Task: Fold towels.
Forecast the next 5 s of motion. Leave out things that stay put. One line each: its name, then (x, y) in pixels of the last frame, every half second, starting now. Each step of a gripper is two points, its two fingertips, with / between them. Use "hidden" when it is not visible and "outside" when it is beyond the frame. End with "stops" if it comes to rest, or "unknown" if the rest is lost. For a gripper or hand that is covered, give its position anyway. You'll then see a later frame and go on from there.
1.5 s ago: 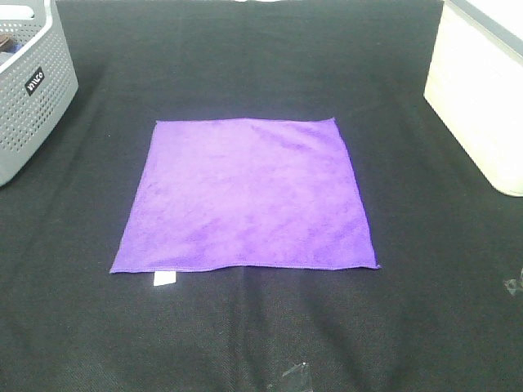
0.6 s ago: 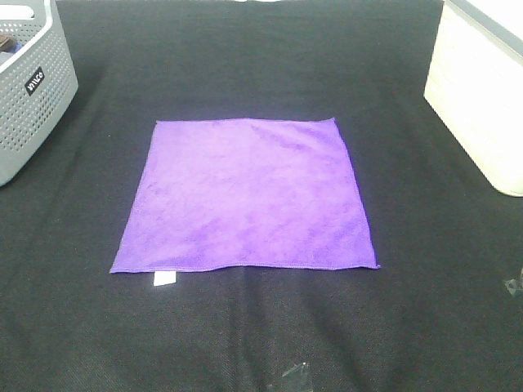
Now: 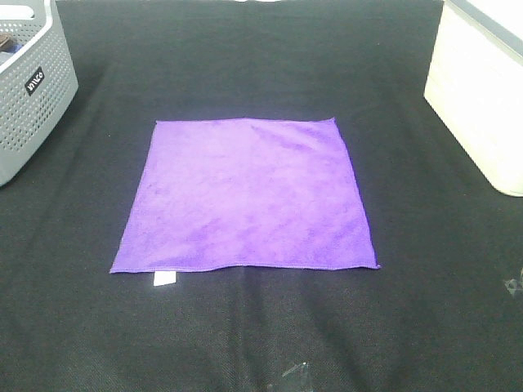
left gripper: outside outside outside outside outside outside outside (51, 155)/(0, 186) (95, 201)/(47, 230) (117, 212)/(73, 240) (131, 219)/(85, 247)
right gripper: outside outside outside outside outside outside (418, 149)/(470, 175) (426, 132)/(462, 172) (403, 182)/(441, 221) (396, 200)/(435, 234) (386, 212)/(423, 244)

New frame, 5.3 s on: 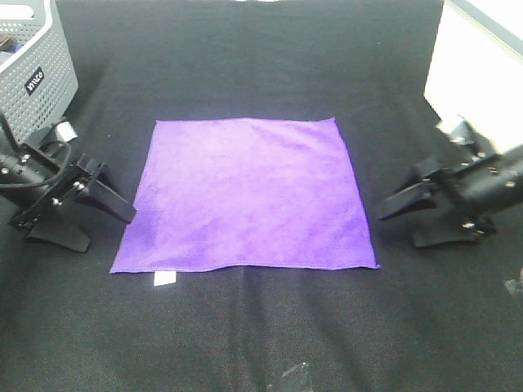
purple towel: (247, 196) (247, 196) (249, 195) (247, 199) (246, 185) (245, 165) (245, 156) (246, 144) (246, 141) (246, 144) (246, 149)
left gripper: (133, 218)/(87, 247) (176, 232)/(133, 251) (179, 246)/(155, 254) (166, 254)/(153, 257) (151, 227)/(143, 229) (158, 175)/(151, 178) (177, 137)/(171, 140) (181, 122)/(175, 125) (182, 119)/(175, 122) (175, 125)/(157, 130) (162, 135)/(127, 143)
right gripper: (379, 213)/(414, 242) (326, 231)/(360, 242) (330, 241)/(347, 243) (333, 251)/(344, 251) (341, 220)/(349, 220) (338, 161)/(346, 161) (328, 127)/(335, 127) (329, 116)/(336, 116) (327, 111)/(340, 113) (329, 108)/(353, 112) (335, 104)/(371, 108)

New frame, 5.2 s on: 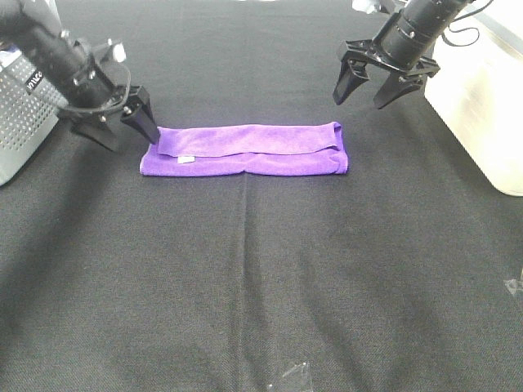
purple towel: (246, 151) (246, 151) (249, 151) (255, 151) (253, 150) (259, 143) (284, 140) (292, 145) (299, 146) (304, 146) (304, 146)
left gripper: (157, 140)/(115, 149) (177, 140)/(135, 151) (200, 141)/(158, 154) (209, 149)/(178, 157) (186, 155)/(177, 159) (203, 121)/(195, 125) (263, 113)/(257, 117) (289, 124)/(280, 128) (324, 105)/(305, 113) (341, 93)/(314, 102) (260, 80)/(224, 80)
right gripper: (337, 103)/(378, 107) (337, 105)/(378, 110) (338, 107)/(378, 112) (339, 105)/(380, 110) (342, 100)/(383, 107) (363, 64)/(410, 66) (378, 35)/(427, 36) (379, 26)/(430, 27) (378, 19)/(428, 21) (376, 14)/(426, 18) outside

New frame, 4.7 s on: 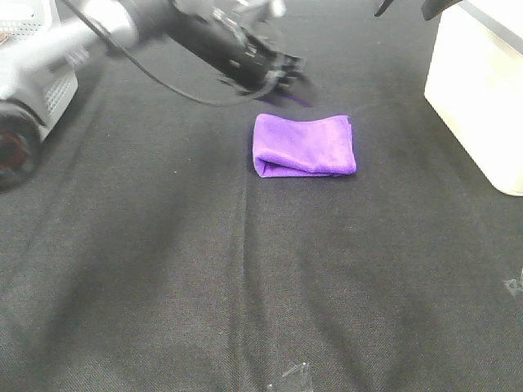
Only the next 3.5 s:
left gripper: (314, 100)/(287, 105) (220, 65)/(177, 61) outside outside outside outside outside outside

